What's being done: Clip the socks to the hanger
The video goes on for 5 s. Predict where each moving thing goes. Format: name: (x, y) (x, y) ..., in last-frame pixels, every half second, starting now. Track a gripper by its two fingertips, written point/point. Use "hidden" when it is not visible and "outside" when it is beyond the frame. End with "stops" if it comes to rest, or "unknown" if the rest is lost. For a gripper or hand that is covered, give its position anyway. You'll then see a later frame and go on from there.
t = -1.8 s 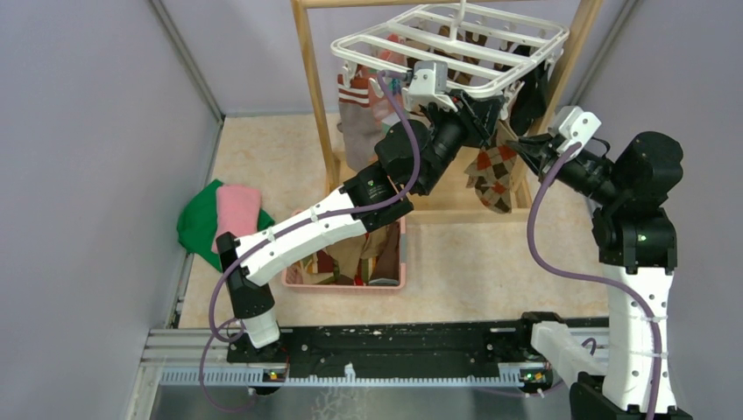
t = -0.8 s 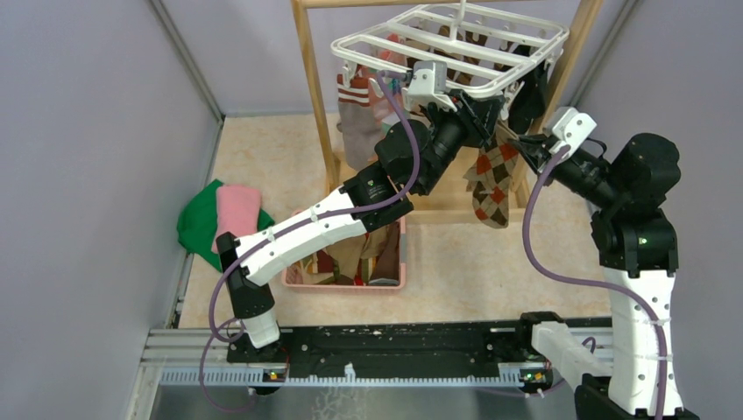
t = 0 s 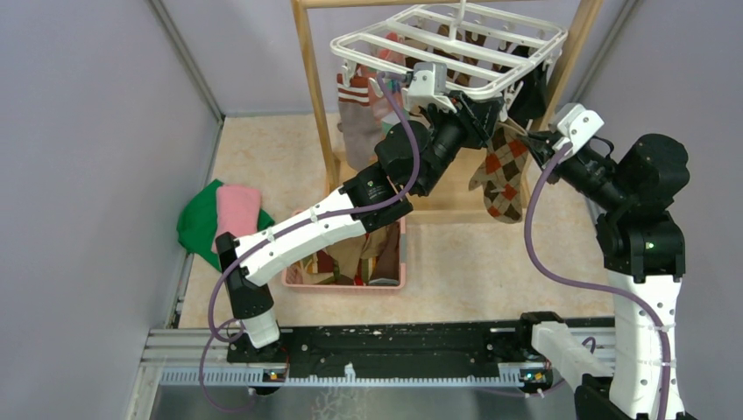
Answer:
tan argyle sock: (502, 172) (505, 170) (503, 171) (501, 172) (498, 174) (493, 176) (489, 177) (490, 176) (486, 174) (477, 172) (475, 167)
robot's right gripper: (519, 132)/(520, 131) (521, 136)/(522, 135) (524, 135)/(525, 134) (520, 138)/(521, 137) (515, 141)/(516, 140) (506, 142)/(507, 141) (501, 141)/(502, 140) (504, 132)/(505, 130) (495, 141)/(496, 140) (481, 144)/(482, 144) (481, 141)/(482, 140)

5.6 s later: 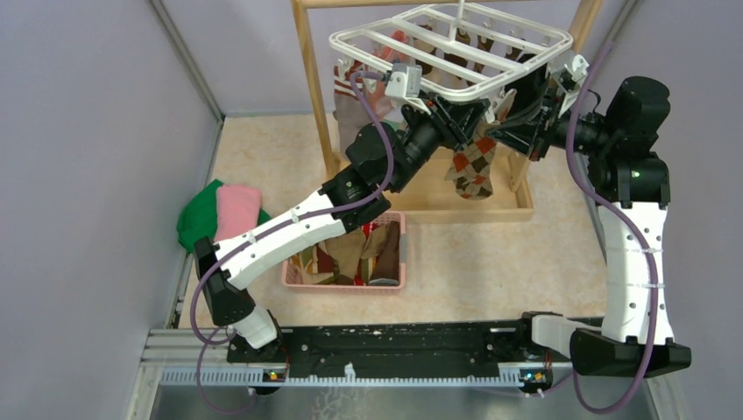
robot's right gripper: (487, 129)/(487, 128) (493, 124)/(493, 123) (502, 117)/(502, 117) (502, 115)/(502, 114) (501, 138)/(501, 137) (503, 140)/(503, 139) (492, 135)/(492, 134) (488, 129)/(489, 128) stops

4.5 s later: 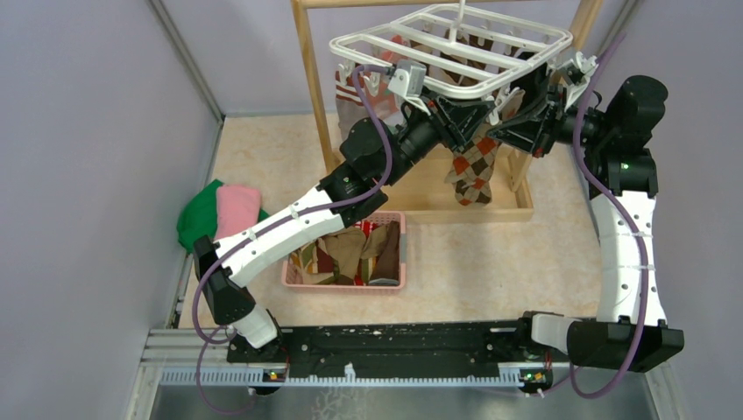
tan argyle sock: (475, 160) (475, 159) (479, 153) (481, 152) (474, 155) (468, 158) (460, 159) (443, 149) (426, 140) (443, 148) (452, 151)
robot's left gripper: (485, 99)/(491, 101) (485, 99)/(491, 101) (484, 97)/(489, 99) (483, 96)/(489, 99) (481, 95)/(490, 100) (470, 97)/(499, 111) (445, 130)/(473, 150) (388, 166)/(416, 195) (367, 193)/(394, 218) (343, 195)/(373, 212) (337, 200)/(367, 215)
robot's right gripper: (486, 131)/(486, 130) (487, 127)/(487, 126) (492, 120)/(492, 119) (495, 119)/(496, 118) (495, 120)/(496, 120) (495, 121)/(495, 120) (491, 144)/(495, 122) (486, 189)/(494, 164) (481, 209)/(490, 185) (492, 181)/(507, 171) (539, 145)/(548, 148)

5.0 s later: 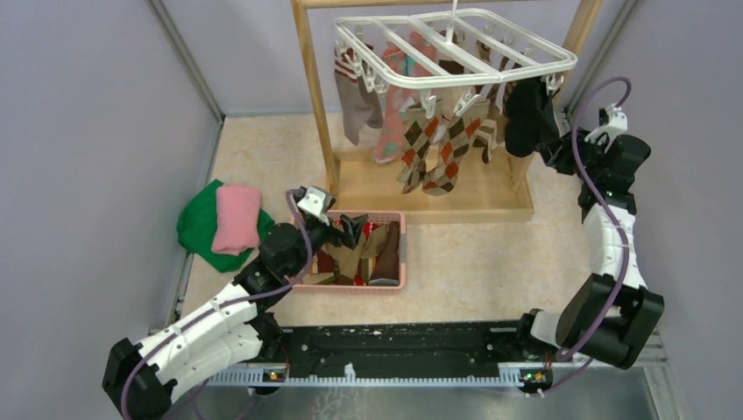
tan argyle sock: (453, 151) (463, 153) (473, 155) stops
robot's left gripper: (336, 200)/(366, 215) (338, 190)/(367, 207) (346, 186)/(371, 204) (346, 185)/(369, 199) (345, 189)/(367, 202) (341, 194)/(362, 205) (309, 185)/(325, 186) (276, 148)/(304, 158) (277, 152)/(306, 165) (280, 159)/(309, 171) (281, 159)/(309, 172)
robot's right gripper: (539, 144)/(549, 147) (543, 159)/(562, 155) (518, 198)/(533, 182) (521, 185)/(537, 171) (517, 188)/(531, 174) (518, 194)/(534, 180) (543, 182)/(572, 174) (613, 140)/(651, 144) (609, 131)/(648, 134) (606, 134)/(643, 137) (605, 135)/(641, 139)

